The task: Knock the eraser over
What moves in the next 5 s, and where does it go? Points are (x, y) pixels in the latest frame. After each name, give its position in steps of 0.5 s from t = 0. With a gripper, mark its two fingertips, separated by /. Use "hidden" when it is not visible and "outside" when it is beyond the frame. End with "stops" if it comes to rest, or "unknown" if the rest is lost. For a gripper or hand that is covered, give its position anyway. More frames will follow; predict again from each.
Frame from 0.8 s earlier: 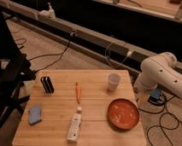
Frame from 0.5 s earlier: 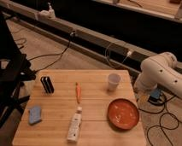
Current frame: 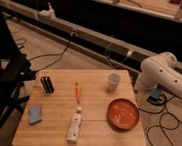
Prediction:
black and white striped eraser: (47, 85) (47, 85) (47, 85) (47, 85) (47, 85) (47, 85) (47, 85) (47, 85) (47, 85) (45, 85) (42, 85)
robot's right gripper: (140, 101)/(137, 89) (138, 95)/(138, 94) (120, 92)/(119, 91) (96, 93)/(96, 92) (96, 92)/(95, 91) (71, 86)/(71, 85) (54, 83)/(54, 82) (55, 83)/(54, 82) (55, 81)/(54, 80) (49, 80)/(48, 79) (43, 82)/(42, 80)

